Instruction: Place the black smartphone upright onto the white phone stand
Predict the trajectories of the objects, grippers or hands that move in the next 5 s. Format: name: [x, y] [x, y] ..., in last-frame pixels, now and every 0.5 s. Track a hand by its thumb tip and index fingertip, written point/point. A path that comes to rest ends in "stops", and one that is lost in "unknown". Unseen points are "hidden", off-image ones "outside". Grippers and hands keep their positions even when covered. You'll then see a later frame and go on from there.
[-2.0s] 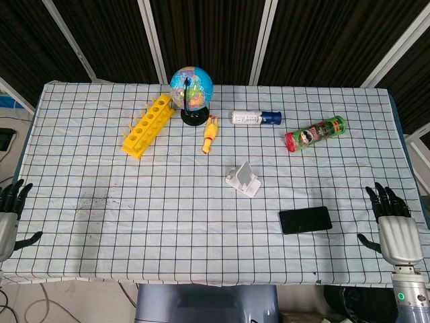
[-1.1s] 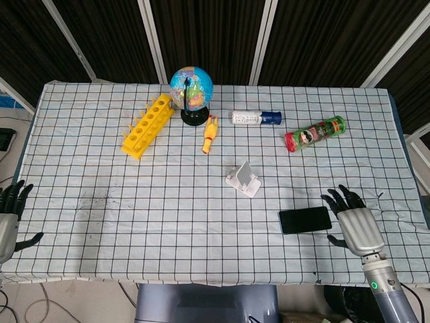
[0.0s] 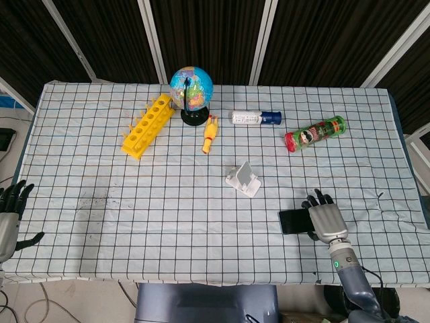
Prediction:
black smartphone: [305, 220] [305, 220] [305, 219] [304, 220] [304, 220] [304, 220] [303, 220] [300, 217] [298, 201] [284, 180] [266, 166]
right robot hand: [308, 232]/[302, 205] [309, 233]/[303, 206] [310, 231]/[305, 205] [309, 232]/[302, 205] [308, 232]/[300, 206] [307, 233]/[299, 207] [304, 233]/[298, 207] [297, 229]/[295, 203] [293, 214]/[296, 188] [278, 195]/[288, 170] [259, 181]/[273, 159]

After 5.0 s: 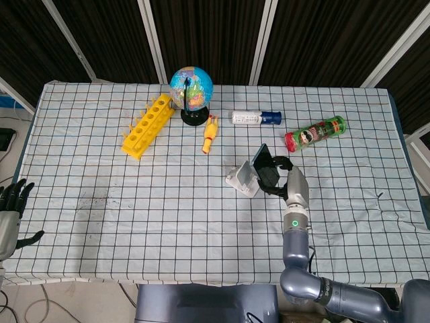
black smartphone: [266, 166] [263, 162] [256, 165] [252, 166] [249, 166] [249, 165] [247, 165] [245, 167] stops
right robot hand: [259, 181]/[273, 159] [254, 176]/[268, 157] [248, 178]/[261, 159] [244, 178]/[257, 160] [241, 178]/[255, 160] [241, 178]/[254, 159] [239, 178]/[252, 160] [237, 179]/[250, 161] stops

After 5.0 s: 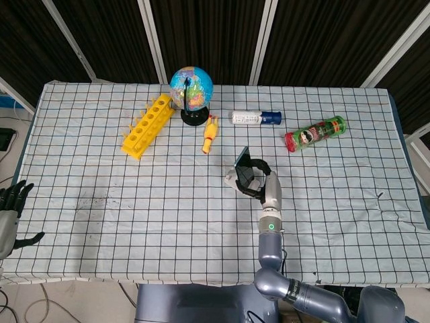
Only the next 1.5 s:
right robot hand: [236, 181]/[249, 161] [232, 187]/[253, 157] [239, 191]/[265, 155] [255, 196]/[279, 157]

